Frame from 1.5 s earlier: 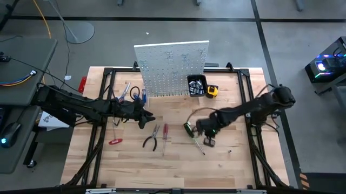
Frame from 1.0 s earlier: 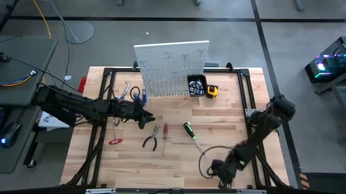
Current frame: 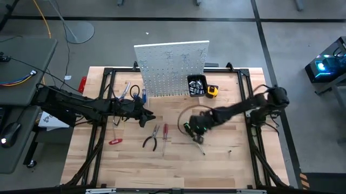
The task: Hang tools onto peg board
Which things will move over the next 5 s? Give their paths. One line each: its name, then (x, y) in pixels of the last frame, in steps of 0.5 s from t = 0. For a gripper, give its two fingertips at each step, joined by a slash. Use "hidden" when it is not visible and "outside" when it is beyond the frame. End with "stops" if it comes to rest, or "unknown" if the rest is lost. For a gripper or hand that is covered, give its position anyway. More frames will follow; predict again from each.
green and black screwdriver: (193, 136) (196, 133) (198, 130) (200, 129) stops
robot's right gripper: (194, 132)/(195, 131) (187, 127)/(188, 123) (194, 125)/(191, 119) (203, 117)/(201, 112) (202, 115)/(201, 110) (199, 117)/(199, 113) (194, 120)/(193, 114) (192, 123)/(188, 116) (188, 124)/(185, 117) (185, 129)/(181, 123) (182, 129)/(180, 123)

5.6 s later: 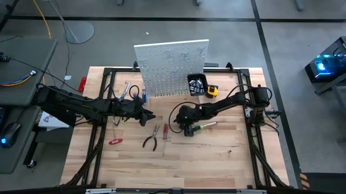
robot's left gripper: (153, 113)/(155, 116) (153, 113)/(155, 117) (153, 114)/(155, 117) (153, 114)/(155, 117) (153, 113)/(155, 117) (153, 114)/(155, 117) (153, 115)/(155, 118) (153, 115)/(155, 118) (153, 115)/(155, 118) (155, 115)/(157, 118) (160, 99)/(159, 103)
robot's right gripper: (180, 127)/(180, 122) (181, 126)/(181, 122) (179, 120)/(179, 117) (192, 89)/(193, 86) (196, 88)/(199, 80) (217, 134)/(219, 126) (228, 153)/(233, 147) (226, 154)/(232, 151) (229, 152)/(230, 152) (215, 113)/(216, 112) (199, 82)/(200, 81)

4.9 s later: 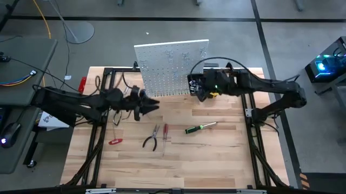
green and black screwdriver: (199, 128) (199, 128) hidden hidden hidden hidden (220, 30) (212, 27) (208, 31) (206, 45) (208, 51)
robot's left gripper: (160, 102)/(159, 106) (156, 85)/(157, 91) (152, 99)/(154, 104) (156, 106)/(158, 111) (156, 107)/(158, 112) (142, 72)/(145, 77) (148, 65)/(152, 70) (144, 59)/(149, 65) (145, 60)/(149, 66) (140, 56)/(145, 63) (131, 63)/(136, 68)
robot's right gripper: (200, 84)/(201, 82) (194, 81)/(199, 77) (202, 125)/(202, 118) (196, 133)/(194, 126) (196, 131)/(196, 128) (199, 74)/(201, 70) (208, 32)/(211, 30) (207, 26)/(211, 24) (204, 31)/(207, 29) (199, 35)/(208, 30) (207, 31)/(217, 26)

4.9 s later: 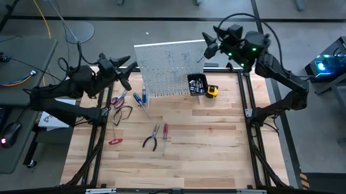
large blue screwdriver: (141, 104) (141, 104) (141, 104) (141, 104) (141, 104) (140, 103) (140, 89) (140, 66) (140, 44) (139, 44) (144, 53)
robot's left gripper: (131, 57)/(136, 63) (136, 99)/(140, 101) (136, 109)/(140, 106) (138, 102)/(142, 99) (137, 104)/(142, 102) (137, 105)/(139, 104) (142, 82)/(143, 83) (142, 48)/(145, 51) (142, 44)/(145, 46) (140, 44)/(143, 45) (144, 47)/(147, 49)
robot's right gripper: (203, 33)/(212, 28) (218, 28)/(227, 22) (217, 30)/(226, 24) stops

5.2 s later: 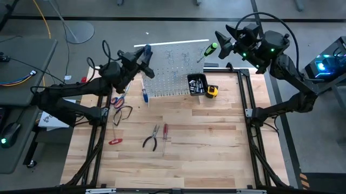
red screwdriver: (165, 137) (165, 137) (165, 137) (165, 137) (165, 137) (165, 137) (161, 130) (163, 92) (166, 59) (167, 40) (169, 46)
robot's left gripper: (145, 48)/(152, 51) (138, 44)/(144, 48) (134, 75)/(135, 79) (155, 109)/(159, 112) (164, 128)/(169, 129) (161, 129)/(167, 130) (163, 126)/(165, 127) (171, 97)/(172, 99) (163, 35)/(165, 37) (167, 30)/(169, 33) (171, 34)/(173, 37)

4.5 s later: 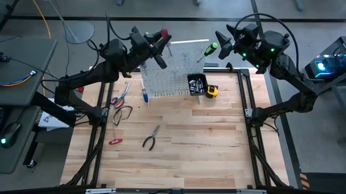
red screwdriver: (167, 40) (169, 46) (172, 52) (172, 56) (172, 56) (172, 56) (173, 55) stops
robot's left gripper: (167, 30)/(169, 33) (171, 34)/(173, 37) (167, 33)/(174, 39) (138, 71)/(143, 76) (129, 101)/(136, 100) (132, 96)/(138, 94) (137, 95)/(144, 94) (142, 94)/(148, 92) (138, 95)/(145, 96) (140, 99)/(142, 100) (135, 113)/(137, 114)

